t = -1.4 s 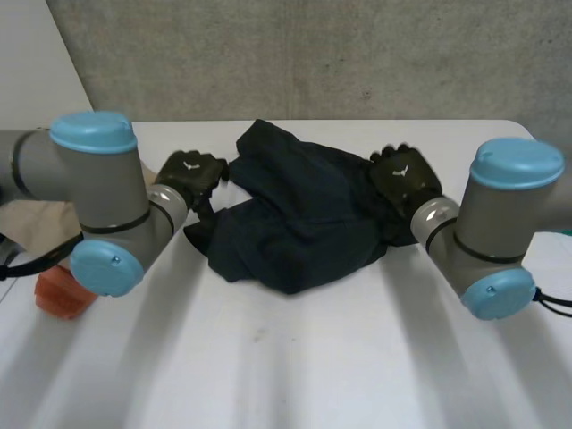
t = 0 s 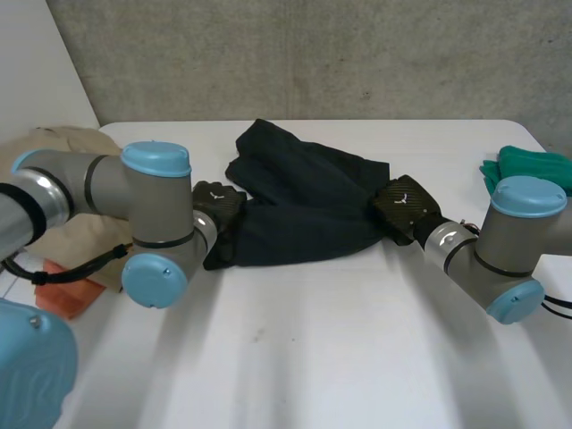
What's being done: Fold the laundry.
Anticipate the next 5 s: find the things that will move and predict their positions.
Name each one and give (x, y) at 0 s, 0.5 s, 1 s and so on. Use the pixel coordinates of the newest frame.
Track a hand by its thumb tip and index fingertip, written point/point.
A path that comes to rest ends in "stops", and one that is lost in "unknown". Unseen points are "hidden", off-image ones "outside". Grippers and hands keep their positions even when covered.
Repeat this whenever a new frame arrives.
dark navy shorts: (299, 204) (313, 198) (317, 201) (284, 43) (324, 216) (325, 281) (313, 88) (295, 155) (319, 263) (312, 295) (309, 298)
left robot hand: (228, 250)/(240, 226) (214, 213)/(231, 188) (205, 139)/(221, 122) outside (217, 273)/(240, 250) (202, 327)/(227, 303) outside (174, 150)/(189, 134) (178, 339)/(209, 309) (196, 294)/(222, 260) (230, 248)/(255, 211)
right robot hand: (389, 235)/(374, 217) (421, 198)/(404, 183) (446, 130)/(428, 113) outside (416, 265)/(399, 242) (437, 340)/(416, 318) (465, 27)/(448, 4) (408, 139)/(391, 121) (436, 317)/(414, 294) (434, 346)/(412, 320) (435, 346)/(414, 321)

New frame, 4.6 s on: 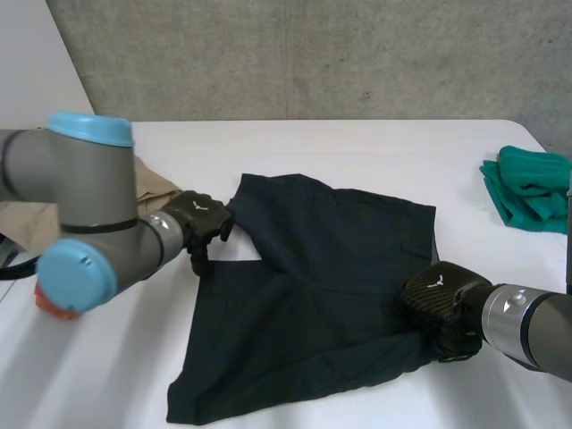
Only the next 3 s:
dark navy shorts: (309, 298) (309, 298) (309, 298) (308, 294) (307, 289) (326, 275) (330, 321)
left robot hand: (200, 273)/(224, 240) (238, 242)/(263, 204) (253, 245)/(271, 225) (224, 240)/(239, 228) (178, 248)/(205, 193) (219, 363)/(240, 338) (212, 403)/(235, 380)
right robot hand: (432, 344)/(410, 318) (435, 347)/(415, 322) (435, 347)/(415, 322) (434, 345)/(414, 320) (427, 324)/(406, 301) (445, 289)/(427, 267) (461, 368)/(440, 345)

